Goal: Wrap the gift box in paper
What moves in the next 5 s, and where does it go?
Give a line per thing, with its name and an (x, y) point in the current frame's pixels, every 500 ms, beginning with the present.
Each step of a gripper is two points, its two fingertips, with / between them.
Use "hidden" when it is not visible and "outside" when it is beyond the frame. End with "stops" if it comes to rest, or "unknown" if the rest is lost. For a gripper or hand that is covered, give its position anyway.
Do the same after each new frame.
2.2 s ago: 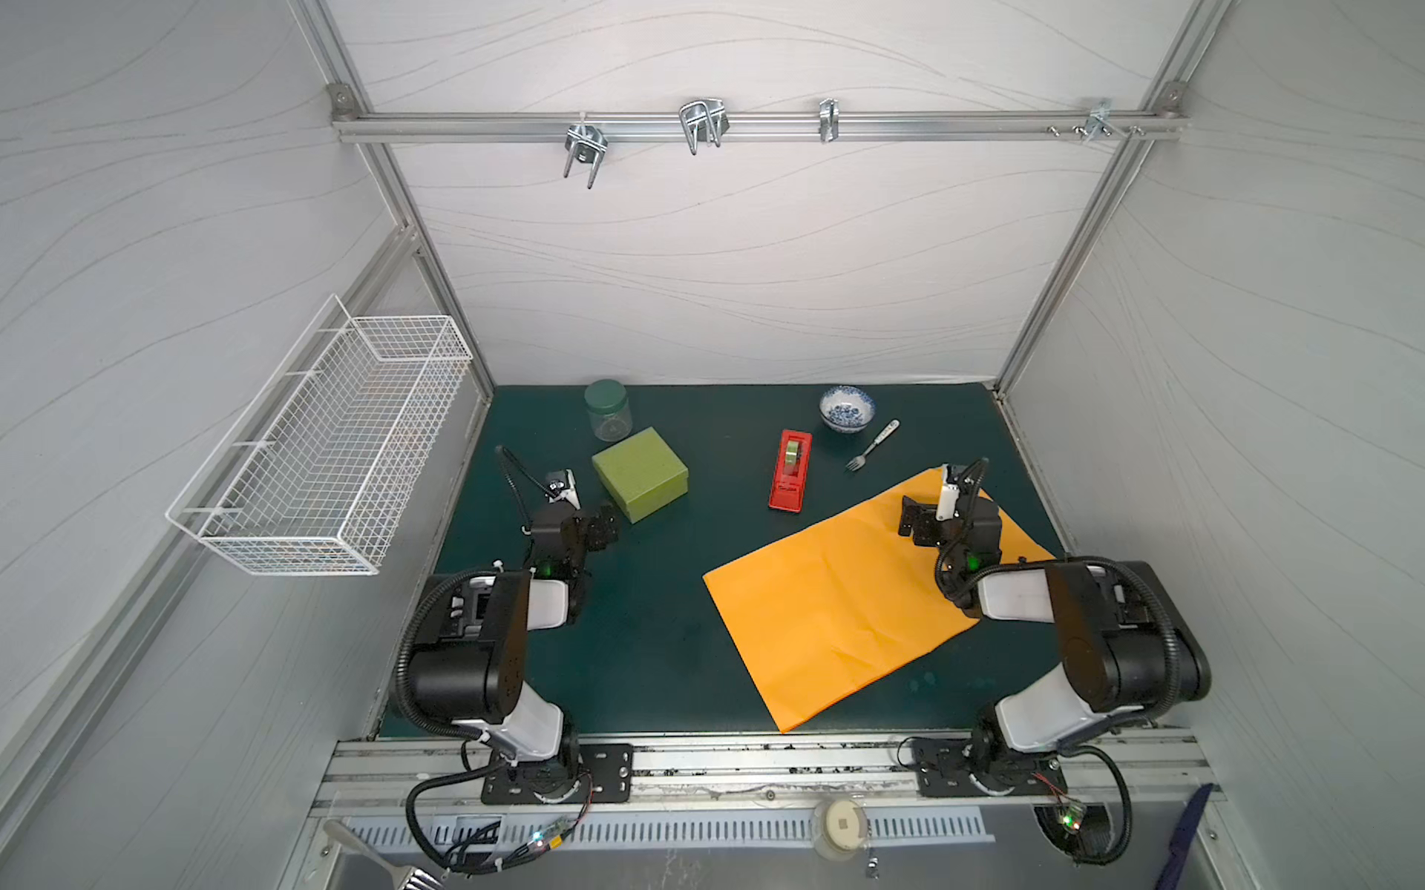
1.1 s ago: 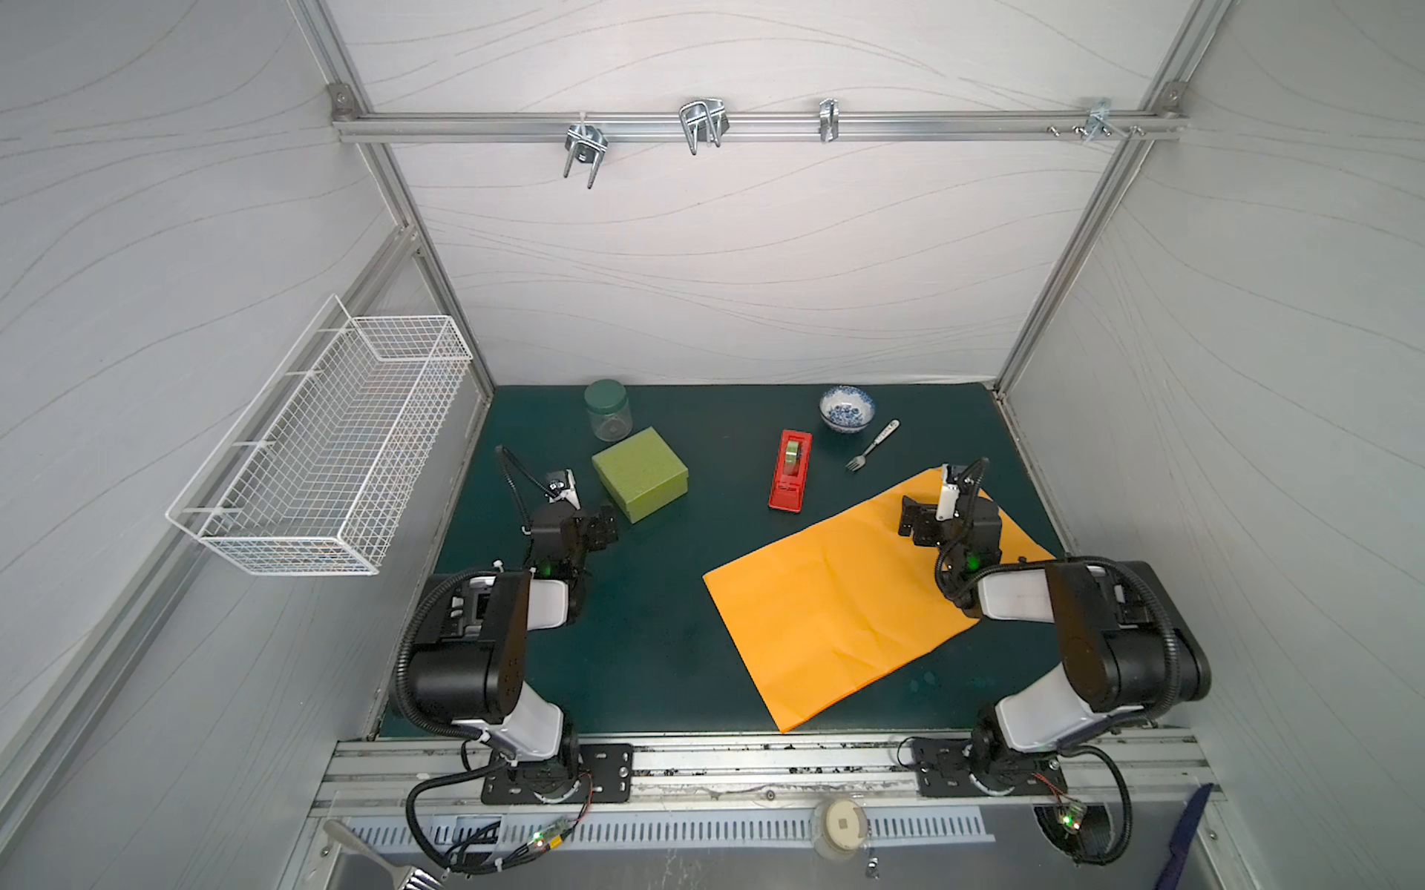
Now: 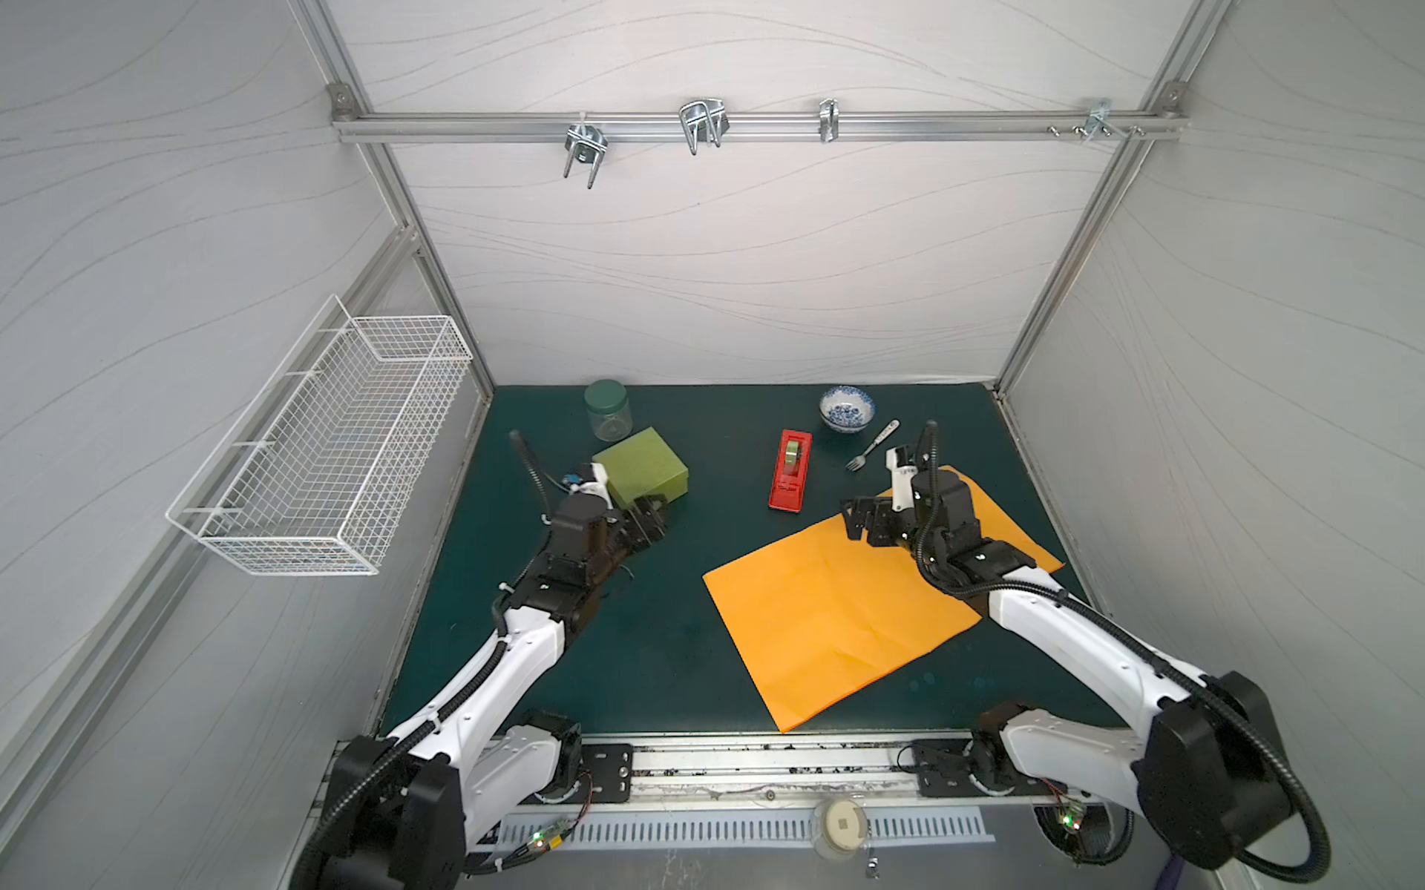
orange wrapping paper: (868, 590) (868, 590) (868, 590) (851, 586) (846, 585) stops
left gripper: (657, 503)/(666, 532) (741, 568)/(745, 596) (742, 568)/(745, 595) (709, 562)/(715, 588) (730, 574)/(735, 599) (732, 569)/(737, 592) (710, 553)/(716, 574) (701, 549)/(704, 571) (698, 553)/(702, 575) (703, 559)/(707, 582) (710, 566)/(713, 588)
right gripper: (842, 503)/(848, 536) (837, 602)/(841, 624) (818, 639)/(822, 657) (761, 629)/(765, 639) (813, 600)/(818, 609) (835, 606)/(839, 615) (803, 623)/(805, 631) (798, 649)/(802, 657) (780, 678)/(786, 687) (786, 659)/(792, 667) (800, 628)/(804, 636)

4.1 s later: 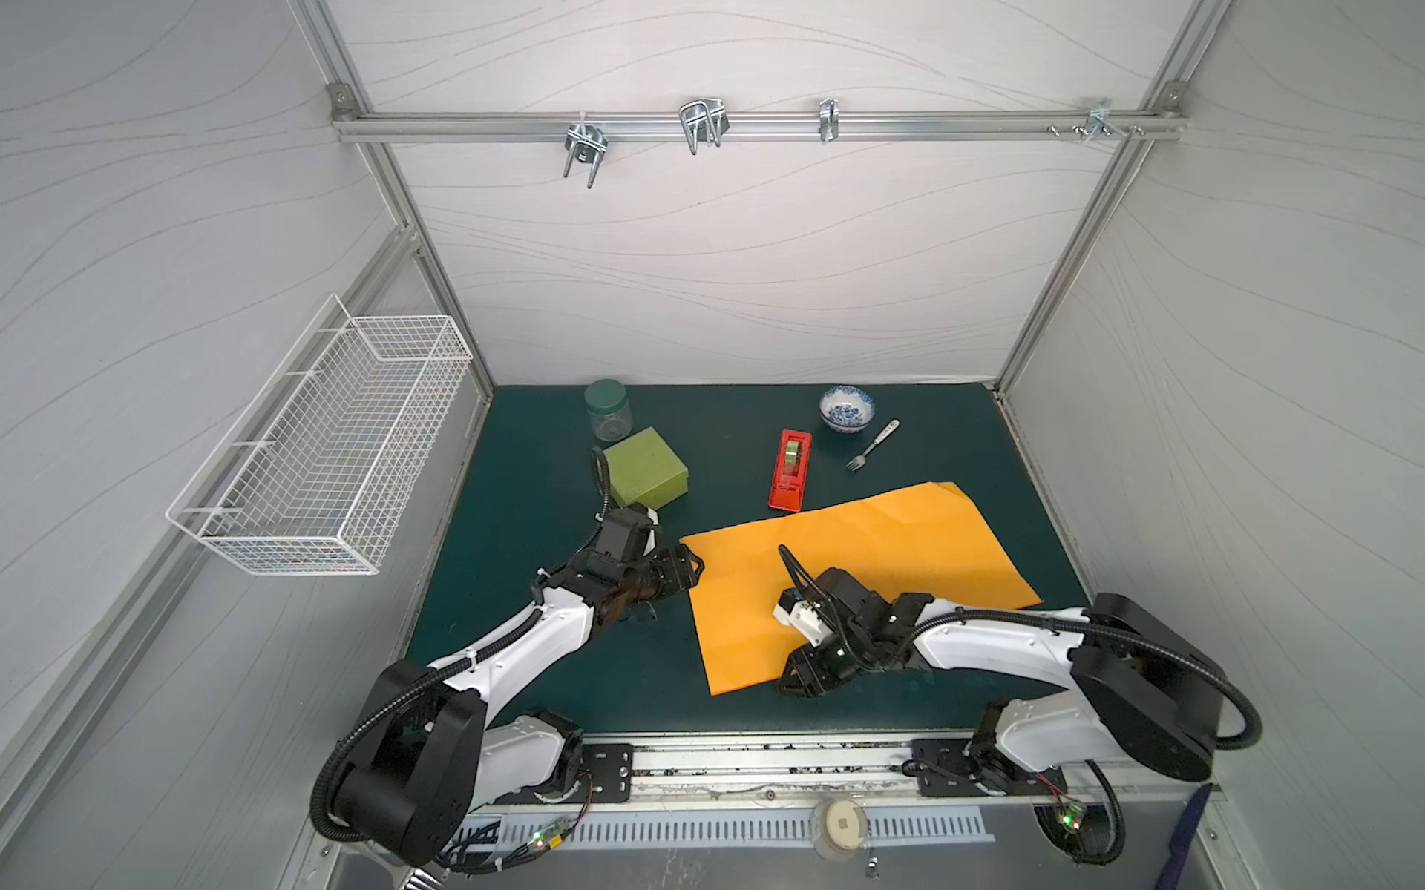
orange wrapping paper: (844, 583) (842, 588) (839, 593) (837, 599) (809, 604) stops
green gift box: (641, 474) (641, 474) (641, 474) (641, 474) (641, 474) (641, 474) (652, 474) (679, 474) (688, 474) (698, 474) (717, 490)
left gripper: (697, 554)/(701, 576) (704, 561)/(708, 583) (712, 567)/(715, 590) (719, 574)/(721, 596) (686, 562)/(688, 588) (646, 501)/(652, 524) (633, 455)/(641, 473) (661, 456)/(668, 472) (669, 456)/(674, 470) (676, 456)/(679, 468) (697, 476)/(699, 487)
right gripper: (775, 683)/(781, 692) (789, 653)/(794, 661) (803, 622)/(807, 630) (817, 592)/(819, 599) (796, 573)/(798, 581) (734, 518)/(738, 529) (689, 465)/(694, 476) (692, 432)/(697, 443) (701, 440)/(704, 449) (709, 448)/(712, 456) (729, 466)/(732, 474)

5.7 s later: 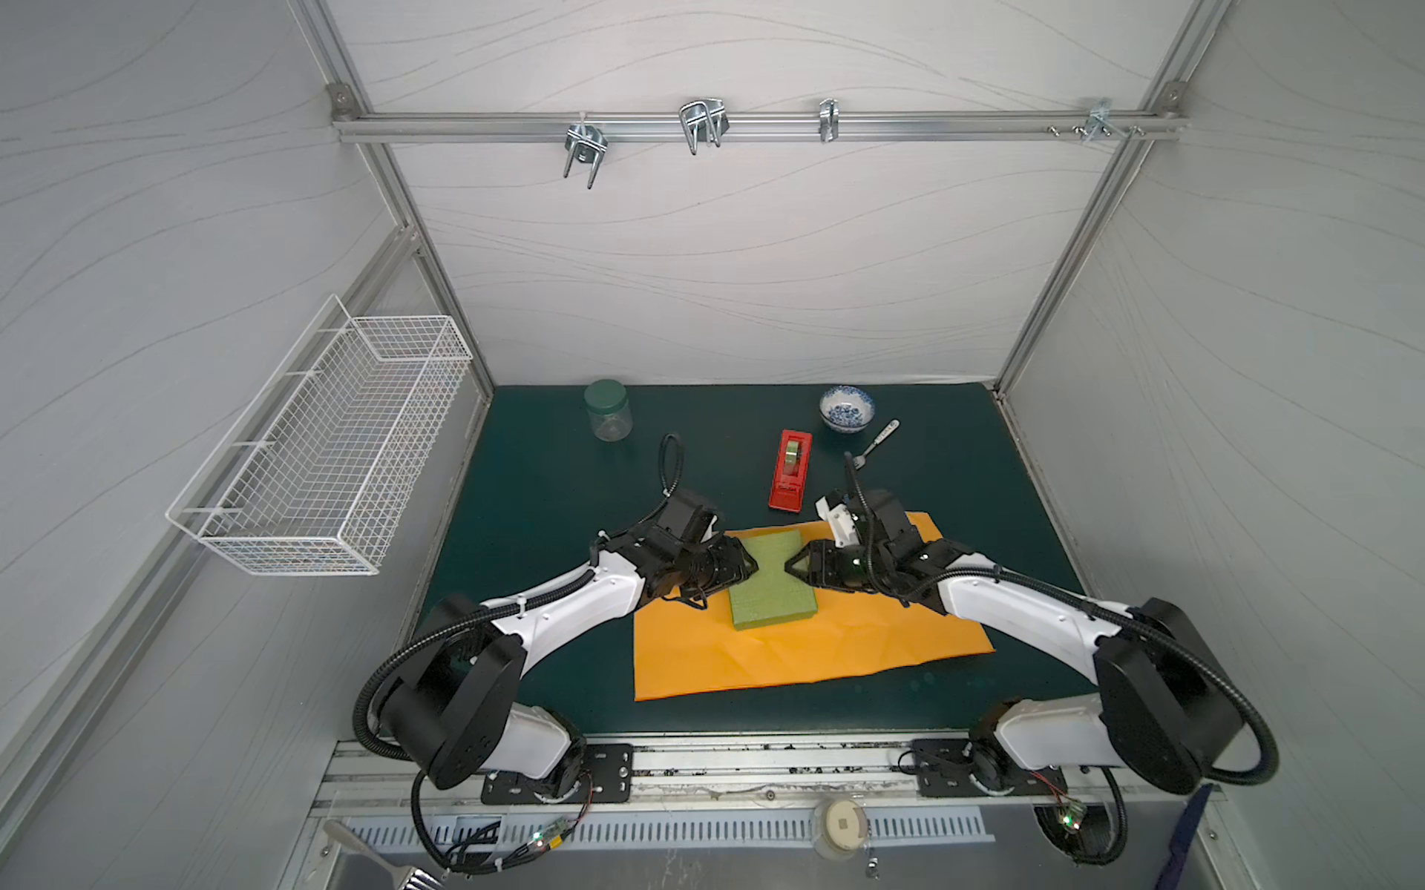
left gripper: (755, 561)/(755, 572) (775, 568)/(775, 576) (781, 570)/(781, 576) (783, 570)/(783, 576) (785, 568)/(785, 576) (772, 560)/(772, 570) (744, 556)/(745, 566) (729, 571)/(731, 578) (723, 568)/(725, 577) (715, 558)/(717, 567) (710, 535)/(711, 542)
right gripper: (784, 563)/(786, 572) (795, 574)/(797, 581) (799, 574)/(801, 581) (801, 571)/(803, 577) (803, 568)/(805, 575) (811, 557)/(813, 564) (844, 532)/(846, 542) (898, 511)/(900, 522) (901, 521)/(905, 529) (899, 532)/(902, 538) (906, 546)/(908, 551)

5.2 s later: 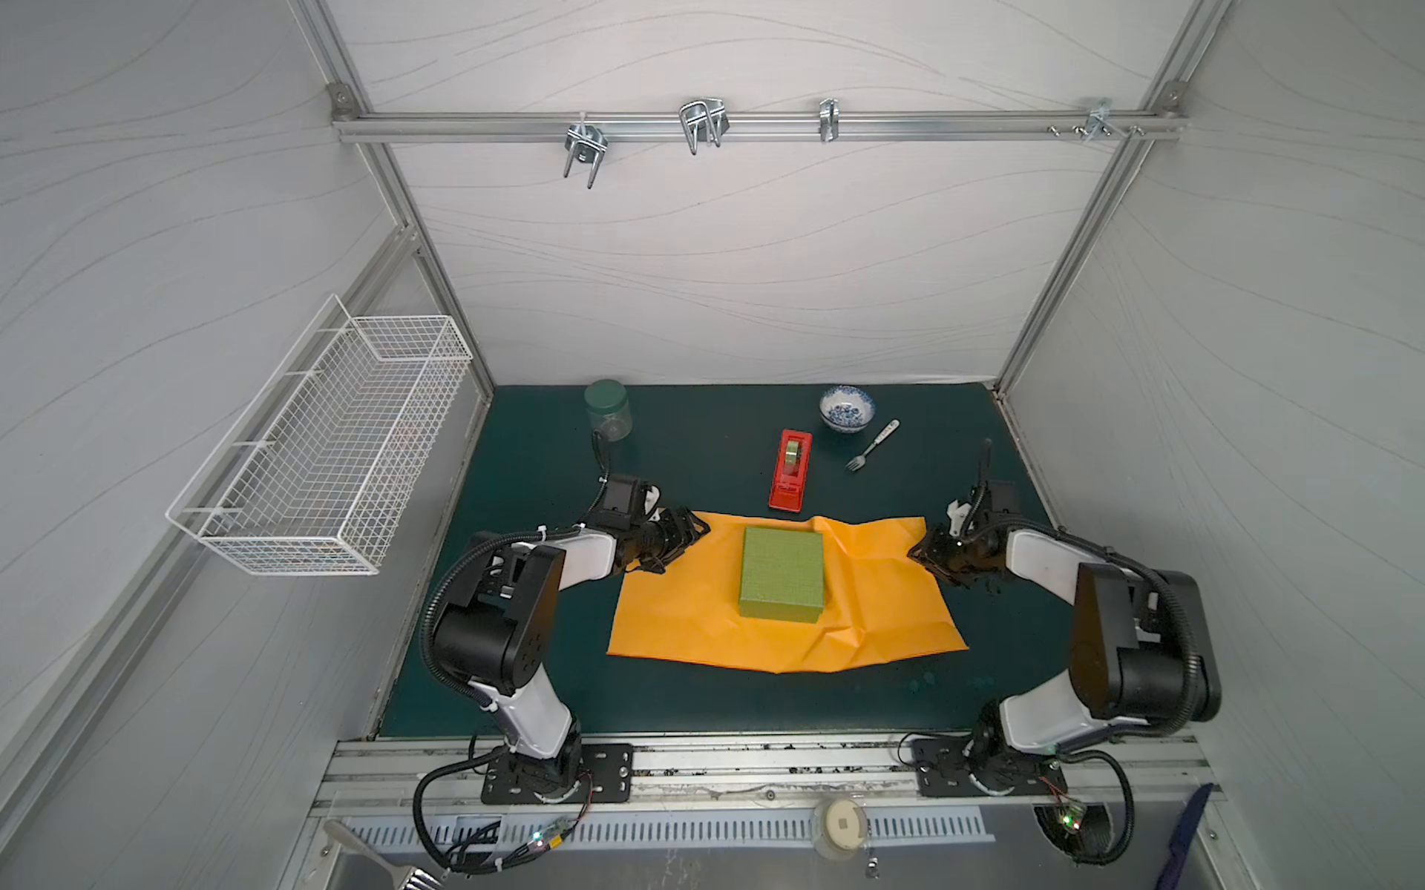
orange wrapping paper: (786, 594) (777, 594) (772, 596) (768, 598) (762, 603) (747, 614) stops
left gripper: (708, 525)/(708, 532) (692, 532)/(692, 538) (687, 537)/(687, 544) (685, 537)/(685, 544) (699, 532)/(699, 542) (765, 527)/(764, 538) (786, 538)/(784, 547) (787, 544)/(785, 553) (790, 540)/(788, 547) (782, 537)/(781, 543) (771, 533)/(770, 541)
right gripper: (908, 552)/(911, 556) (906, 552)/(908, 556) (907, 553)/(909, 558) (904, 546)/(907, 551) (881, 534)/(883, 538) (827, 543)/(829, 549) (802, 552)/(804, 556) (797, 552)/(799, 557) (794, 555)/(797, 560) stops

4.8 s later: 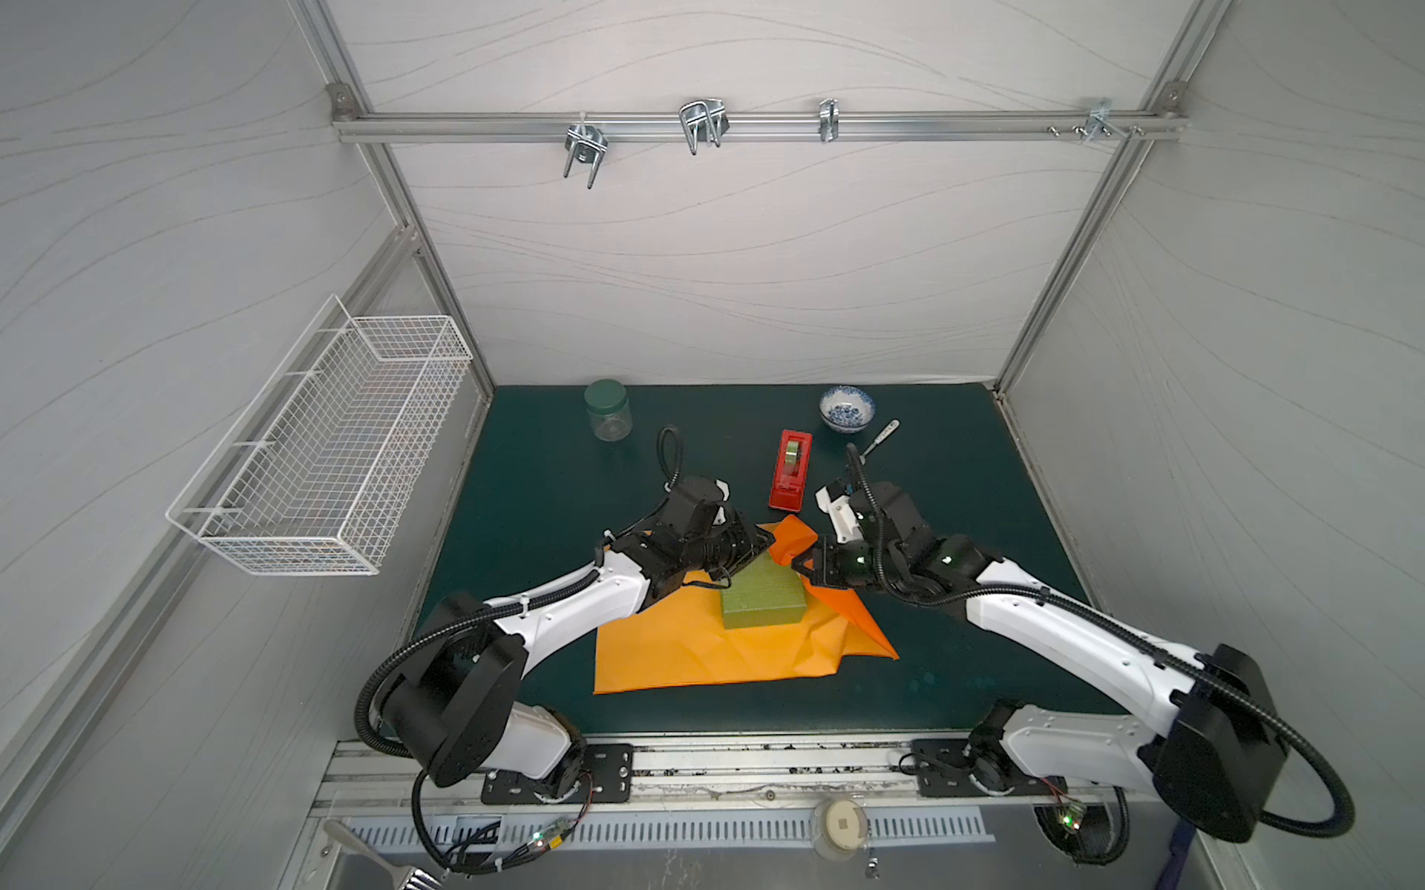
orange wrapping paper: (739, 614) (741, 614) (725, 607) (715, 604) stops
left gripper: (773, 534)/(773, 541) (768, 532)/(766, 541) (750, 513)/(749, 520) (734, 502)/(733, 509) (725, 497)/(723, 504) (721, 494)/(720, 502) (724, 508)/(724, 517) (733, 536)/(733, 543) (741, 563)/(741, 570) stops
right gripper: (790, 561)/(793, 565) (788, 563)/(790, 567) (831, 535)/(837, 566) (807, 544)/(813, 568) (784, 556)/(790, 575) (778, 560)/(786, 580) (776, 562)/(786, 581) (774, 563)/(786, 582) (773, 565)/(786, 583) (778, 557)/(786, 569) (777, 550)/(781, 557)

